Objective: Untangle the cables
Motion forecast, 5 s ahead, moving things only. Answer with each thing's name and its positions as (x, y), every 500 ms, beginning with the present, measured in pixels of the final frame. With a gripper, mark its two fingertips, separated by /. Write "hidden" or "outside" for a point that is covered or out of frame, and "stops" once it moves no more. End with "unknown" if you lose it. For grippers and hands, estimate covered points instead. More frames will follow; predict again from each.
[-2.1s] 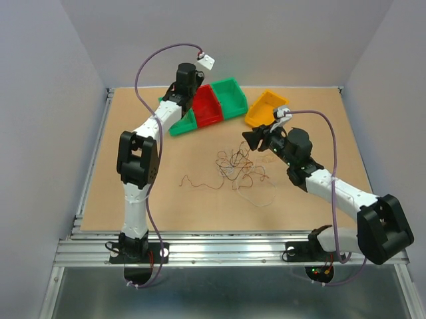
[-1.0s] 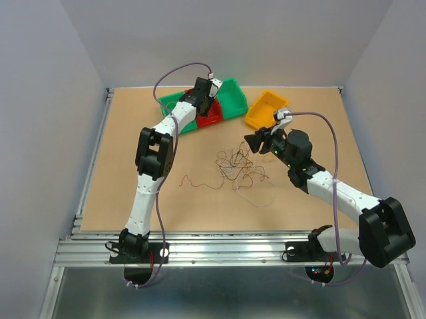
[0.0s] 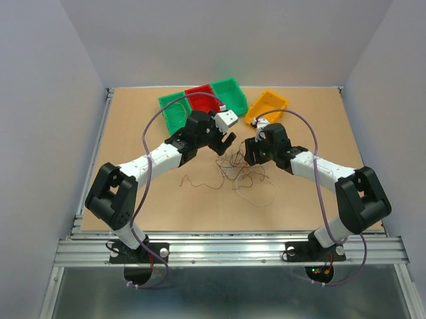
black cable: (235, 162) (235, 161) (234, 156) (233, 152) (232, 153) (232, 154) (229, 150) (221, 111) (216, 65) (219, 70) (219, 70)
long red cable: (213, 173) (213, 173) (212, 174) (212, 175) (212, 175) (212, 175) (210, 173) (207, 164) (205, 155) (201, 153) (201, 152)
short white cable: (228, 170) (227, 170) (227, 170) (227, 169) (227, 169) (227, 169) (226, 168) (224, 152) (224, 130) stops
robot's left gripper: (219, 128)/(231, 143) (217, 123)/(230, 137) (212, 122)/(223, 134) (221, 127)/(229, 142) (226, 134)/(231, 148) (230, 142)/(233, 149) (229, 142)/(229, 142) (229, 96)/(229, 96) (204, 38)/(204, 38) (211, 54)/(211, 54) (212, 54)/(212, 54)
robot's right gripper: (243, 159)/(253, 155) (238, 156)/(245, 152) (236, 147)/(236, 147) (236, 143)/(236, 143) (234, 144)/(234, 144) (231, 147)/(231, 147) (227, 153)/(234, 142) (226, 160)/(231, 153) (226, 154)/(228, 153) (227, 155)/(237, 140) (225, 150)/(236, 135)

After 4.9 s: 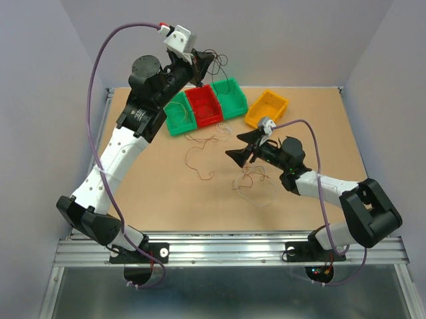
black cable: (218, 68) (222, 77) (210, 93) (201, 102) (202, 104) stops
short white cable: (224, 130) (224, 130) (224, 130) (224, 130) (224, 130) (224, 130) (224, 130) (223, 130) (237, 119) (250, 120) (257, 121)
robot's left gripper: (213, 54)/(213, 54) (217, 66)/(217, 66) (202, 91)/(202, 91) (195, 92)/(195, 92) (199, 104)/(201, 104) (186, 88)/(204, 94) (195, 120)/(212, 128) (189, 110)/(208, 117) (189, 109)/(207, 117) (192, 109)/(209, 118) (194, 111)/(211, 122)
robot's right gripper: (225, 151)/(235, 137) (229, 149)/(241, 135) (237, 147)/(251, 133) (238, 146)/(252, 133) (238, 146)/(253, 133) (234, 134)/(250, 127) (221, 130)/(237, 129) (226, 129)/(226, 129) (242, 124)/(242, 124) (251, 111)/(251, 111) (264, 101)/(264, 101)

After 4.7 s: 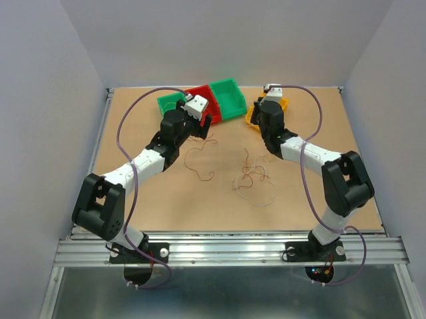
long red cable: (201, 152) (201, 152) (201, 152) (201, 154) (200, 157) (200, 160) (200, 162) (200, 163) (200, 163) (200, 163) (198, 159)
long white cable: (256, 185) (256, 185) (256, 185) (250, 188) (242, 192) (235, 195) stops
short red cable: (250, 175) (250, 175) (250, 175) (242, 181) (229, 188) (222, 192) stops
yellow cable: (261, 161) (262, 159) (264, 156) (248, 164) (225, 176) (217, 175) (217, 173) stops
robot's left gripper: (193, 111)/(210, 121) (194, 111)/(211, 122) (210, 121)/(223, 135) (206, 126)/(219, 141) (196, 130)/(211, 143) (184, 129)/(200, 140) (190, 139)/(199, 146) (208, 153)/(208, 153) (199, 140)/(206, 147) (189, 147)/(198, 155) (193, 153)/(193, 153)
robot's right gripper: (256, 107)/(256, 107) (264, 101)/(267, 101) (257, 111)/(274, 112) (253, 151)/(271, 151) (247, 165)/(247, 165) (232, 165)/(247, 157) (236, 163)/(252, 155) (237, 161)/(254, 153) (230, 169)/(245, 160) (221, 163)/(221, 163) (234, 170)/(246, 161)

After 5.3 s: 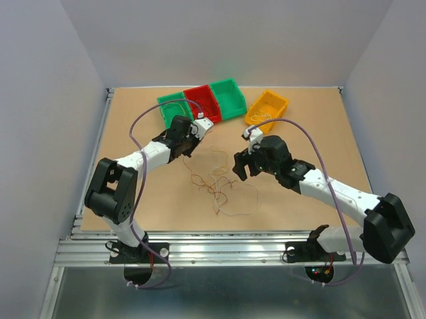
long red cable: (196, 156) (192, 152) (189, 153) (208, 148) (226, 144) (228, 145) (229, 145) (229, 150) stops
yellow cable: (215, 171) (215, 174) (216, 179) stops
robot's left gripper: (192, 147)/(192, 147) (187, 137)/(187, 137) (184, 126)/(184, 126) (224, 121)/(224, 121) (227, 131)/(227, 131) (229, 135)/(229, 135) (231, 138)/(231, 138) (232, 143)/(232, 143) (233, 145)/(233, 145) (233, 146)/(233, 146) (228, 138)/(228, 138)
robot's right gripper: (232, 170)/(246, 159) (211, 161)/(223, 152) (215, 177)/(222, 168) (229, 159)/(246, 146) (245, 152)/(265, 140) (232, 161)/(247, 143) (228, 164)/(241, 144) (232, 161)/(241, 142) (226, 162)/(231, 147) (227, 147)/(229, 144) (229, 148)/(229, 148)

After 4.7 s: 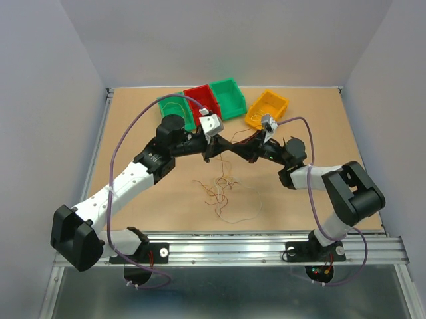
long red cable: (229, 150) (227, 149) (226, 147) (224, 146) (224, 146) (223, 145) (223, 144) (223, 143) (221, 146) (215, 151) (221, 145)
robot's left gripper: (232, 145)/(232, 145) (224, 135)/(224, 135) (224, 134)/(224, 134) (223, 135)/(223, 135) (226, 138)/(226, 138) (224, 134)/(224, 134) stops
robot's right gripper: (228, 146)/(228, 146) (227, 156)/(227, 156) (223, 150)/(223, 150) (218, 152)/(218, 152) (210, 158)/(217, 146) (212, 160)/(223, 143) (227, 170)/(240, 146) (222, 159)/(236, 138) (211, 154)/(224, 133) (207, 145)/(220, 126) (212, 137)/(212, 137)

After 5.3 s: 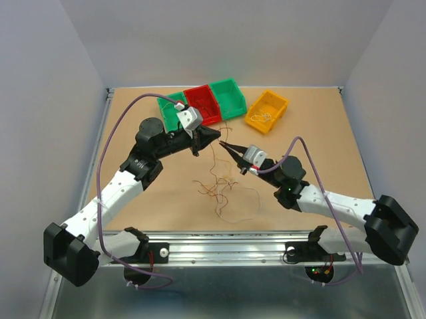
long red cable: (219, 146) (217, 147) (220, 142) (217, 150) (215, 154) stops
robot's left gripper: (220, 133)/(220, 133) (221, 134)/(221, 134) (221, 135)/(221, 135) (222, 136)/(222, 136) (218, 128)/(218, 128) (204, 121)/(209, 124) (192, 111)/(207, 129) (206, 128)/(211, 152) (215, 135)/(219, 159) (213, 132)/(221, 149) (212, 131)/(220, 143)
robot's right gripper: (218, 142)/(218, 142) (211, 159)/(211, 159) (210, 157)/(212, 154) (208, 156)/(210, 152) (203, 159)/(203, 159) (202, 172)/(202, 172) (205, 164)/(205, 164) (207, 160)/(207, 160) (206, 161)/(206, 161) (205, 165)/(205, 165) (206, 165)/(206, 165)

